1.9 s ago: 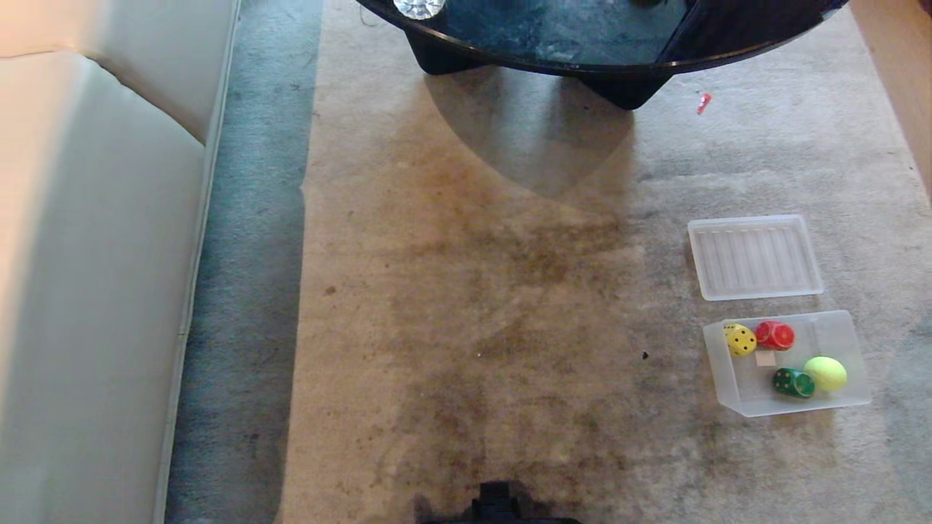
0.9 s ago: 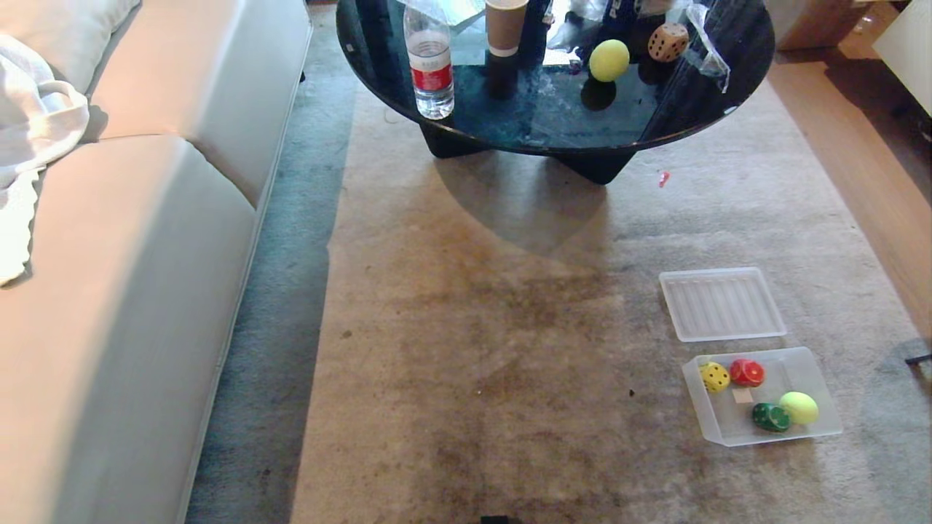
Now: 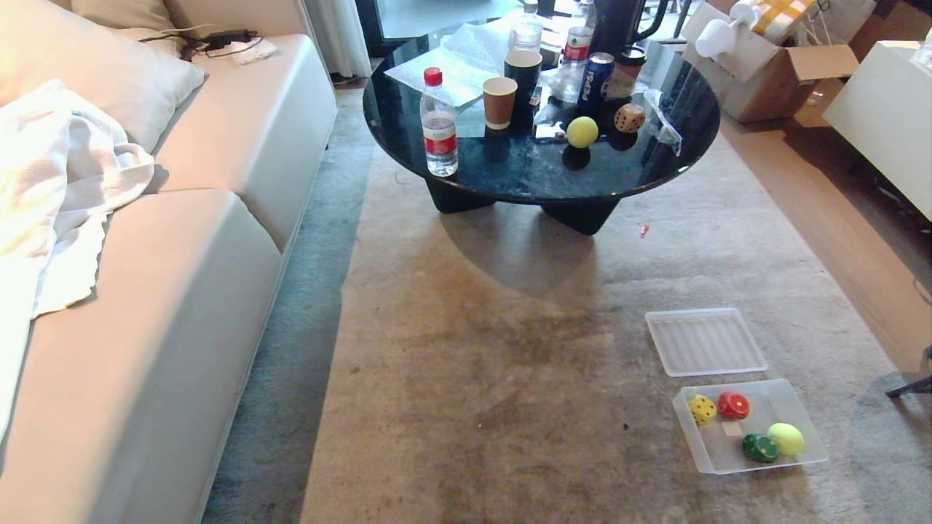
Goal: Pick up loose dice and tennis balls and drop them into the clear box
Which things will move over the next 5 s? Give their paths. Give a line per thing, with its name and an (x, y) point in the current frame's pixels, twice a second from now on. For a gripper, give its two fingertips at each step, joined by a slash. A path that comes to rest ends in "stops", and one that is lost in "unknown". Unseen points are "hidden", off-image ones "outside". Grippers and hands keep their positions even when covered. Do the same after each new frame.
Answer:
yellow-green tennis ball: (581, 132) (576, 152) (576, 157) (583, 177) (594, 205) (608, 240) (623, 280) (641, 326) (652, 355) stops
yellow-green tennis ball: (785, 438) (782, 450) (784, 457) (801, 493) hidden hidden hidden hidden hidden hidden hidden
red die: (732, 406) (730, 418) (732, 425) (747, 457) (767, 504) hidden hidden hidden hidden hidden hidden

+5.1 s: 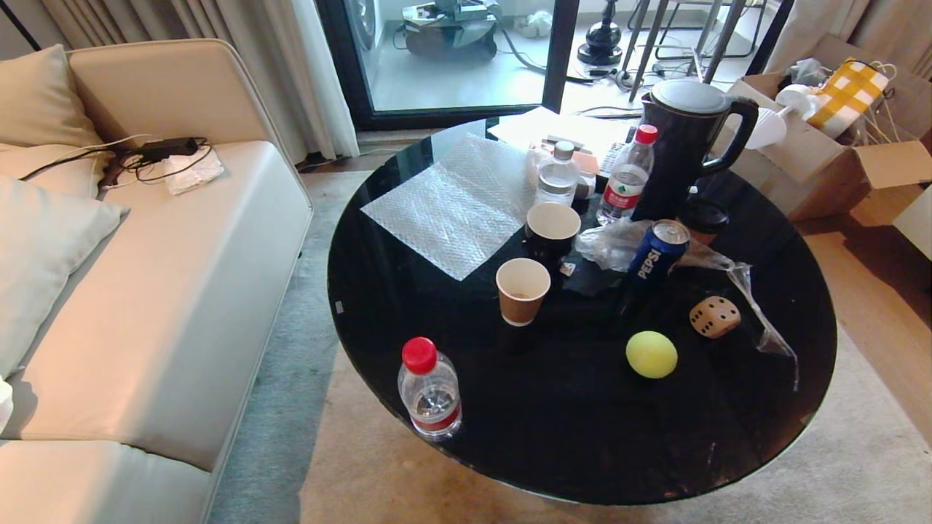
yellow-green tennis ball: (652, 355) (652, 355) (652, 355) (652, 355) (652, 355) (652, 353) (652, 350) (651, 350) (651, 349) (654, 347) (663, 339)
robot's right gripper: outside outside (746, 299)/(748, 299) (679, 312)/(704, 309) (640, 330)/(678, 316) (630, 357)/(668, 329) (633, 359)/(672, 330) (627, 354)/(667, 325) (624, 355)/(665, 325) (628, 350)/(657, 329) (638, 341)/(662, 324)

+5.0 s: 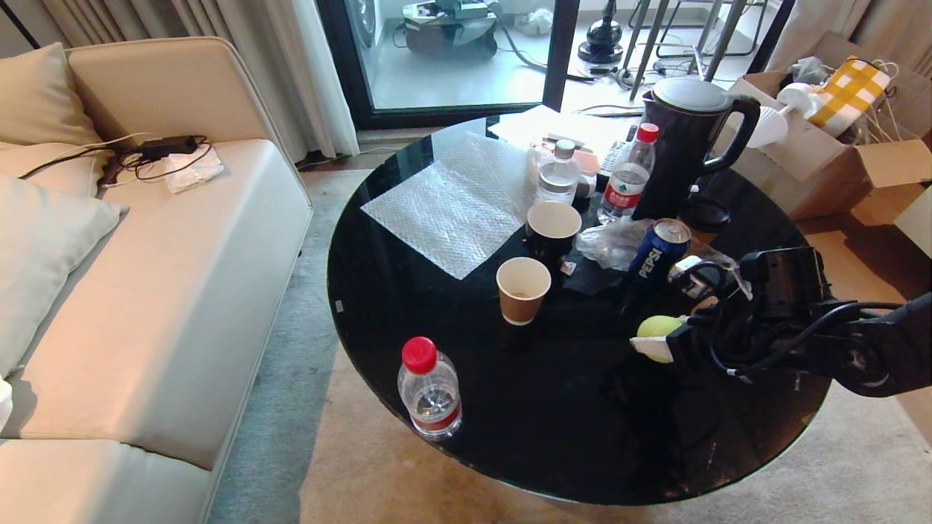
yellow-green tennis ball: (663, 339) (747, 345) (887, 432) hidden hidden hidden hidden hidden hidden hidden hidden
robot's right gripper: (638, 341)/(662, 324) (689, 330)/(721, 316) (846, 400)/(898, 392) outside stops

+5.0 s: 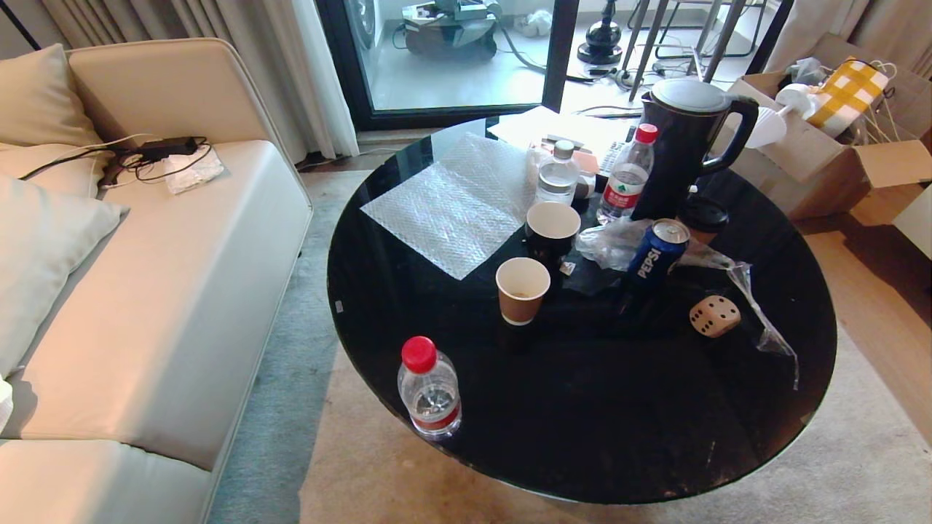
yellow-green tennis ball: hidden hidden hidden hidden hidden hidden hidden hidden hidden (767, 501) (681, 442)
red die: hidden hidden hidden hidden hidden hidden hidden hidden hidden (711, 480) (631, 434)

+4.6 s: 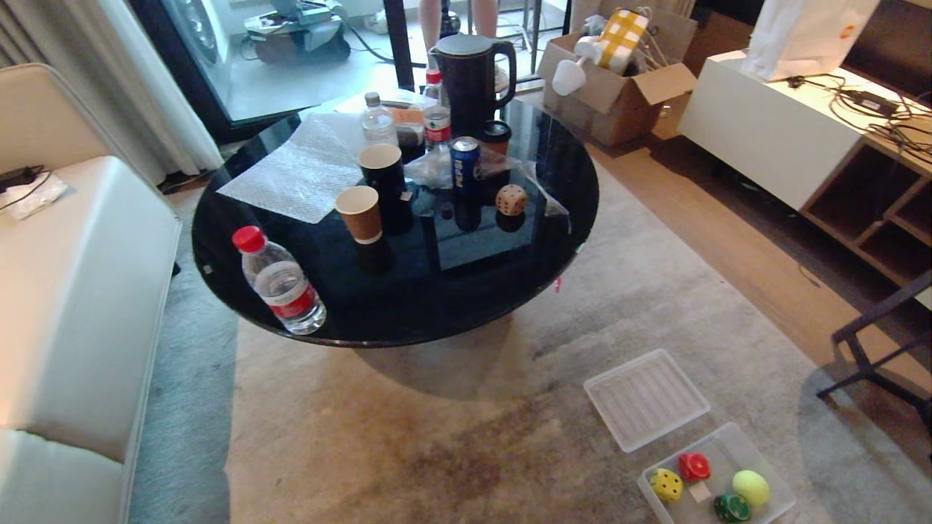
yellow-green tennis ball: (750, 488) (664, 431) (599, 396) (589, 389) (592, 369) (595, 349) (601, 330) (608, 311) (617, 293) (626, 277) (628, 275)
red die: (695, 467) (615, 426) (555, 400) (545, 395) (546, 375) (549, 356) (552, 338) (556, 319) (562, 300) (567, 286) (568, 284)

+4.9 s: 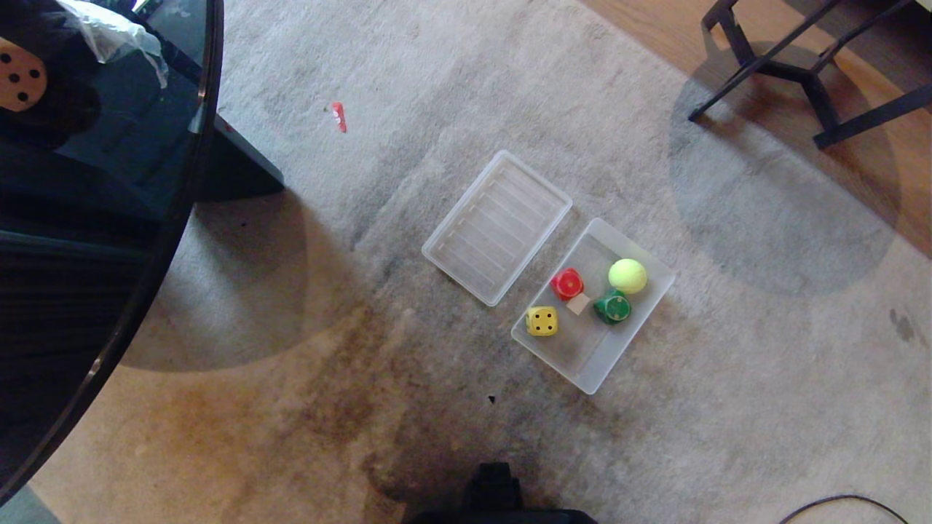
yellow-green tennis ball: hidden hidden hidden (802, 311) (742, 278) (717, 272) (664, 277) (639, 279) (601, 274) (585, 266) (587, 258)
robot's right gripper: outside outside outside (808, 330)/(853, 342) (714, 256)/(744, 268) (696, 259)/(724, 270) (642, 260)/(664, 268) (627, 261)/(646, 270) (617, 252)/(643, 264) (618, 248)/(648, 263) (662, 268)/(684, 280)

